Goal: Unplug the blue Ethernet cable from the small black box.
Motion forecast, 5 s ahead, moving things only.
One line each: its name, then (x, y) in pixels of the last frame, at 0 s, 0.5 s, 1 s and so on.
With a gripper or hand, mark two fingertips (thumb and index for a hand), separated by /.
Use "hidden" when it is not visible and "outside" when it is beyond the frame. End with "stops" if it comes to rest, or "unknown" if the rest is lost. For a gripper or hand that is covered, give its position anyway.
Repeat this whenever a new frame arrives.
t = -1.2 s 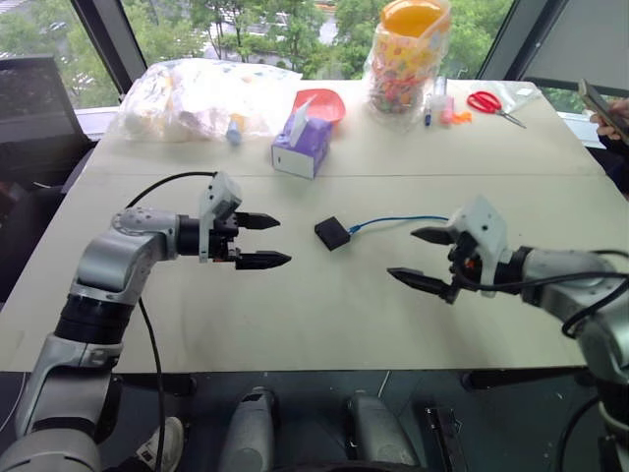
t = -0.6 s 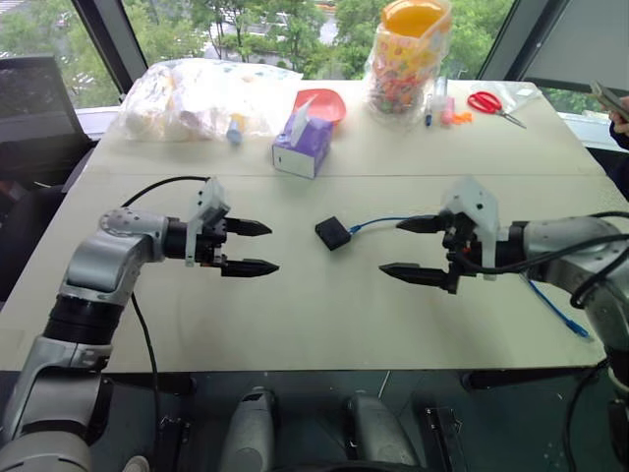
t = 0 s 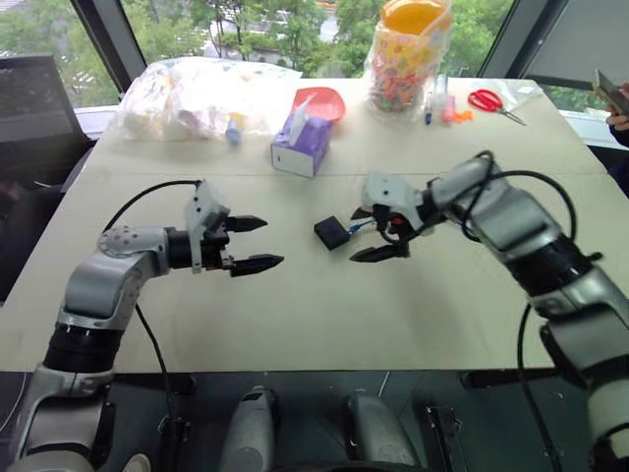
small black box: (332, 233) (330, 233) (325, 231) (318, 217) (311, 198) (305, 195) (305, 200) (299, 207) (284, 219) (276, 224) (281, 217)
blue Ethernet cable: (482, 234) (482, 234) (477, 236) (466, 237) (454, 236) (447, 238) (447, 240) (443, 243) (437, 249) (440, 256) (442, 258)
smartphone: (613, 94) (612, 93) (601, 101) (598, 104) (601, 103) stops
left gripper: (268, 223)/(285, 259) (267, 230)/(289, 265) (262, 226)/(287, 259) (266, 213)/(290, 244) (276, 196)/(298, 225) (291, 189)/(310, 216) (302, 190)/(313, 209) (302, 201)/(306, 211) (288, 211)/(290, 223) (281, 214)/(282, 228) (285, 207)/(286, 223)
right gripper: (350, 218)/(349, 259) (339, 218)/(341, 248) (337, 225)/(338, 239) (333, 218)/(334, 221) (327, 204)/(328, 199) (322, 203)/(323, 196) (321, 207)/(322, 200) (321, 220)/(324, 196) (323, 226)/(325, 207) (324, 207)/(317, 242) (313, 218)/(308, 239)
human hand: (620, 90)/(607, 108) (617, 88)/(600, 100) (601, 93)/(588, 109) (596, 93)/(583, 111) (599, 93)/(587, 110) (599, 94)/(589, 110) (601, 95)/(590, 111) (602, 96)/(591, 111) (602, 94)/(590, 112) (601, 93)/(588, 110) (599, 93)/(584, 102)

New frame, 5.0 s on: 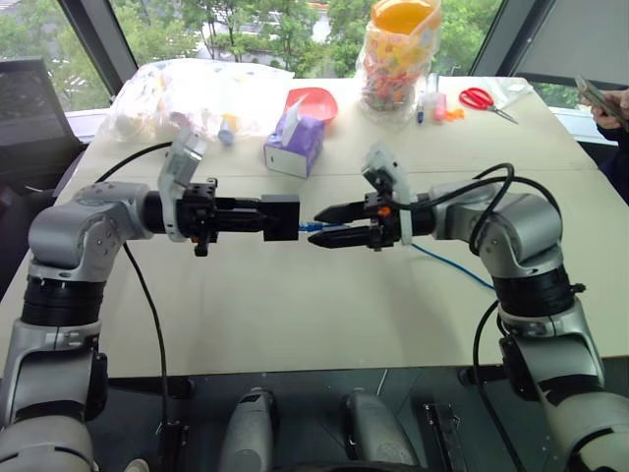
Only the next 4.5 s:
small black box: (281, 217) (281, 218) (281, 220) (282, 222) (281, 222) (275, 226) (284, 232) (304, 237) (309, 231) (306, 228)
blue Ethernet cable: (442, 258) (442, 258) (442, 259) (441, 259) (439, 259) (444, 259) (453, 255) (460, 250) stops
left gripper: (285, 207)/(286, 223) (285, 208)/(286, 224) (285, 210)/(286, 225) (286, 211)/(286, 228) (285, 212)/(285, 228) (280, 217)/(279, 233) (288, 224)/(289, 239) (308, 230)/(311, 242) (312, 226)/(317, 236) (284, 225)/(302, 244)
right gripper: (313, 218)/(308, 239) (309, 221)/(304, 241) (304, 222)/(300, 239) (303, 226)/(299, 236) (305, 228)/(300, 238) (316, 221)/(312, 230) (326, 201)/(323, 208) (333, 177)/(323, 191) (374, 184)/(345, 209) (394, 214)/(364, 236)
human hand: (599, 93)/(584, 102) (601, 94)/(583, 103) (601, 93)/(583, 104) (603, 90)/(577, 107) (610, 88)/(587, 114) (611, 94)/(596, 118) (609, 98)/(597, 117) (607, 99)/(596, 115) (612, 101)/(600, 118) (612, 100)/(600, 120)

